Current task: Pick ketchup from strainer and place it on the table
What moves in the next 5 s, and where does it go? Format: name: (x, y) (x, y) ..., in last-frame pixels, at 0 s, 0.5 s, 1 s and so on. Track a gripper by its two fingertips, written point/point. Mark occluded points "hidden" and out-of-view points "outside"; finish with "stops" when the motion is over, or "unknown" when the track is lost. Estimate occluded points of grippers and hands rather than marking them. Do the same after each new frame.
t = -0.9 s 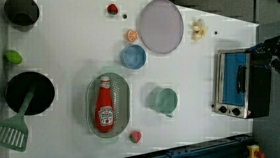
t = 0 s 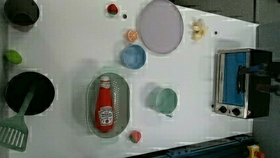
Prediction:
red ketchup bottle: (105, 106) (105, 106) (105, 106) (105, 106) (105, 106) (106, 106) (111, 109) (119, 112) (136, 106) (173, 80) (213, 61)
black robot gripper: (242, 70)/(256, 87) (163, 101)/(175, 109) (121, 114)/(133, 116) (108, 112)/(122, 113) (98, 110)/(115, 111) (98, 110)/(114, 110) (102, 112)/(118, 112) (108, 116)/(128, 117) (124, 109)/(145, 110) (163, 80)/(183, 85) (205, 57)/(223, 68)

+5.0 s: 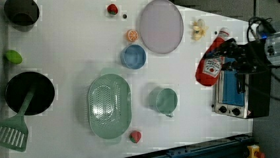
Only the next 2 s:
red ketchup bottle: (212, 60) (221, 71) (211, 73) (192, 82) (185, 85)
black robot gripper: (204, 56)/(222, 67) (216, 67)/(230, 76) (206, 68)/(218, 78) (187, 77)/(199, 86) (189, 75)/(199, 86)

